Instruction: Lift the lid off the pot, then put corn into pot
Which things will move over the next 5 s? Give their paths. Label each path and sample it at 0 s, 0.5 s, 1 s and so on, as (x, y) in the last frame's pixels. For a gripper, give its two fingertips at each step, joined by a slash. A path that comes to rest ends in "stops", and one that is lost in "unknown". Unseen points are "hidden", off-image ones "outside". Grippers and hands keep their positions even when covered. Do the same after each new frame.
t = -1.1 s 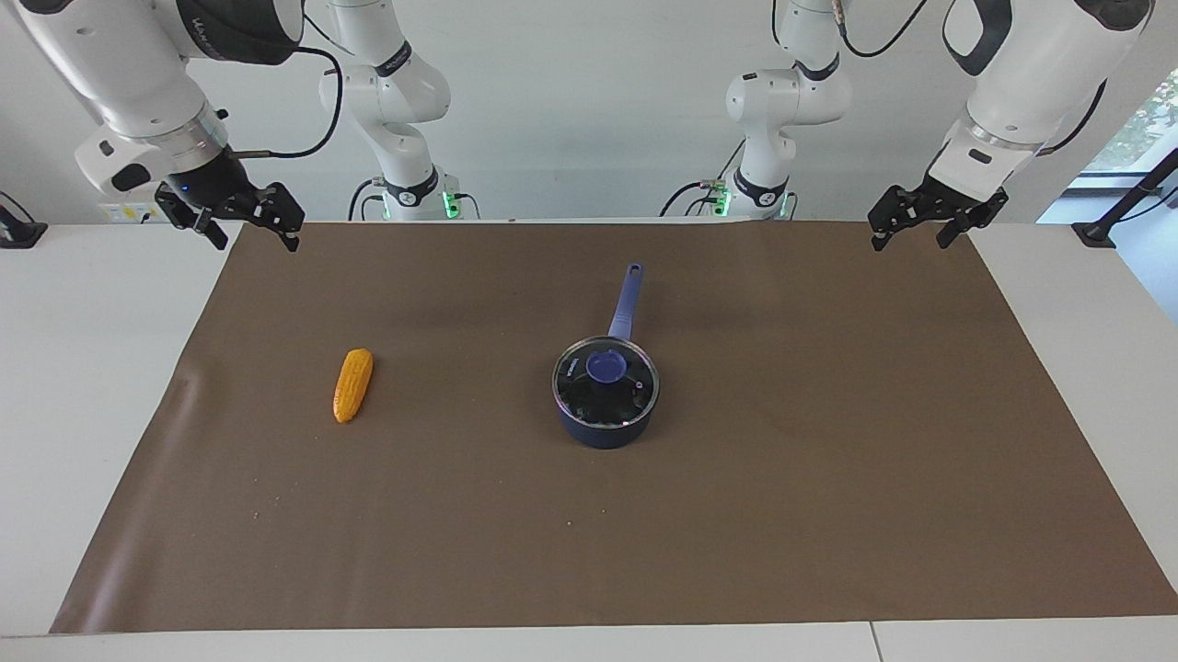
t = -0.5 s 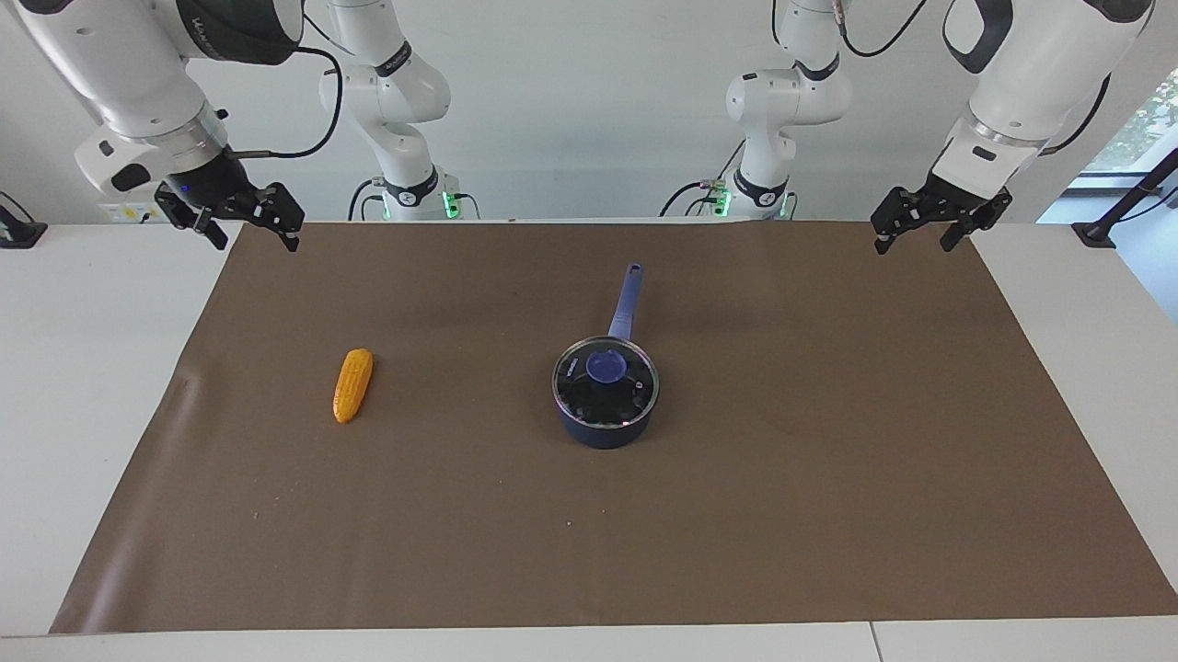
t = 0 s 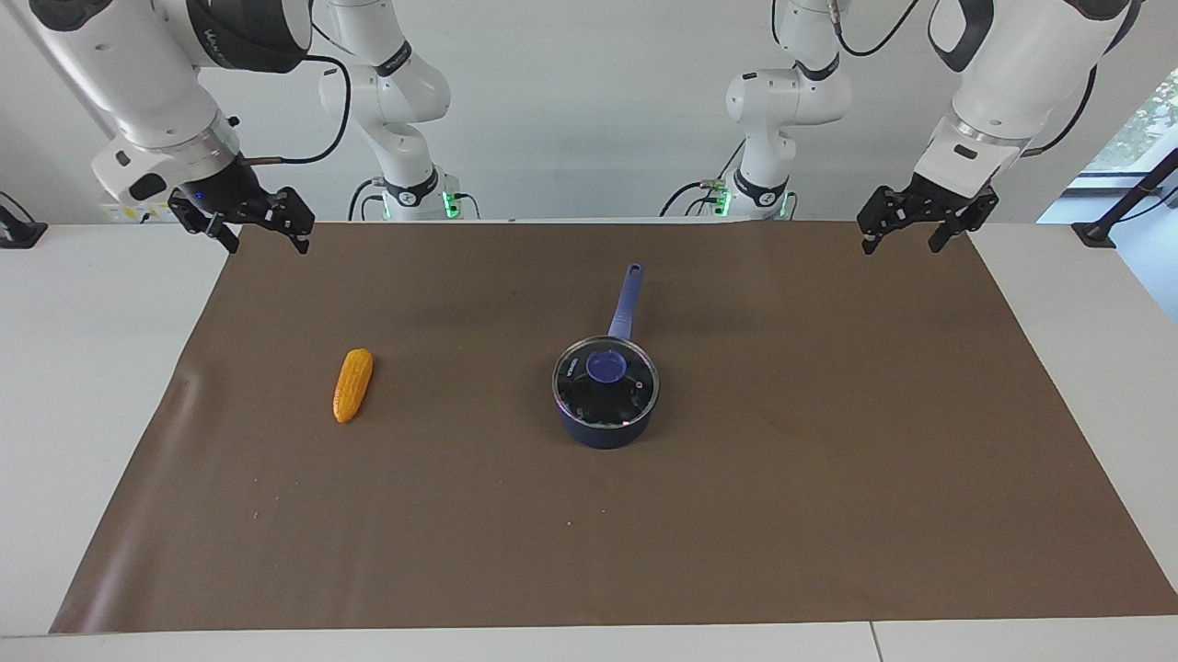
yellow corn cob: (353, 384) (353, 384) (353, 384) (353, 384) (353, 385) (361, 385) (382, 382) (403, 381) (459, 377) (572, 366) (609, 375)
glass lid with blue knob: (606, 381) (606, 381) (606, 381) (606, 381) (606, 381) (606, 381) (606, 381) (617, 373) (694, 348) (860, 353) (874, 375)
robot's left gripper: (850, 260)/(912, 259) (678, 284)/(737, 286) (585, 341)/(641, 346) (575, 363)/(631, 368) (574, 365)/(628, 370) (578, 367)/(626, 371) (584, 370)/(623, 373) (586, 366)/(625, 370) (669, 322)/(713, 323) (863, 340)/(903, 343) (868, 363)/(904, 369)
robot's right gripper: (255, 253)/(320, 252) (304, 299)/(362, 296) (334, 360)/(383, 358) (339, 367)/(385, 366) (341, 366)/(376, 366) (351, 366)/(372, 365) (376, 359)/(399, 357) (405, 357)/(429, 357) (445, 356)/(470, 356) (570, 345)/(594, 346) (599, 357)/(622, 358)

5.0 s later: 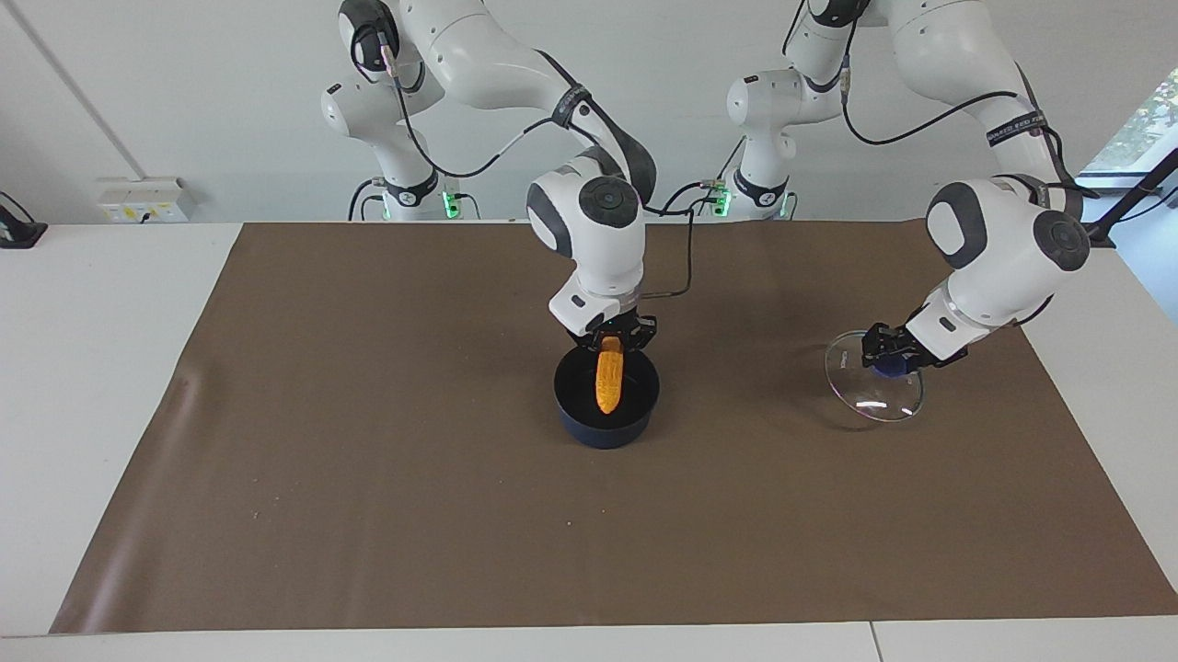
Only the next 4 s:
robot's left gripper: (868, 363)/(904, 369) (861, 369)/(896, 374) (855, 372)/(890, 377) (853, 372)/(888, 375) (859, 370)/(911, 374) (881, 344)/(936, 342) (883, 260)/(941, 259) (870, 256)/(930, 256) (871, 249)/(932, 250)
robot's right gripper: (599, 357)/(622, 358) (586, 357)/(623, 359) (469, 346)/(528, 353) (285, 257)/(353, 260) (263, 241)/(328, 241) (243, 241)/(310, 242) stops

